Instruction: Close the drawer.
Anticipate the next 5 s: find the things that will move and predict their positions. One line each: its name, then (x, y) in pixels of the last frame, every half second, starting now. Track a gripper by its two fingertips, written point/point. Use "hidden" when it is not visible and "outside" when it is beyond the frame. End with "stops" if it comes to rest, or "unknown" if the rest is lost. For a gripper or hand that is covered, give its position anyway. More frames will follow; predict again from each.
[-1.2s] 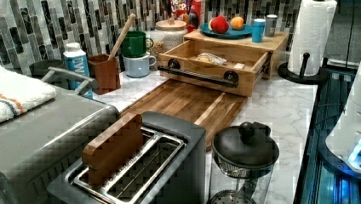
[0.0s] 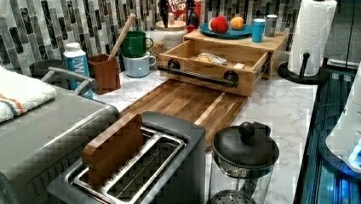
wooden drawer with black handle: (213, 66) (213, 66) (213, 66) (213, 66) (213, 66) (213, 66) (214, 65) (216, 64) (221, 60) (227, 56) (228, 54)
black robot gripper: (166, 27)/(190, 25) (164, 38)/(181, 35) (169, 52)/(174, 50) (178, 74)/(180, 72) (187, 99)/(189, 97) (188, 94)/(190, 93) (192, 89)/(193, 87) (195, 84)/(197, 82) (203, 77)/(204, 76) (210, 71)/(211, 69) (212, 68)/(214, 67)

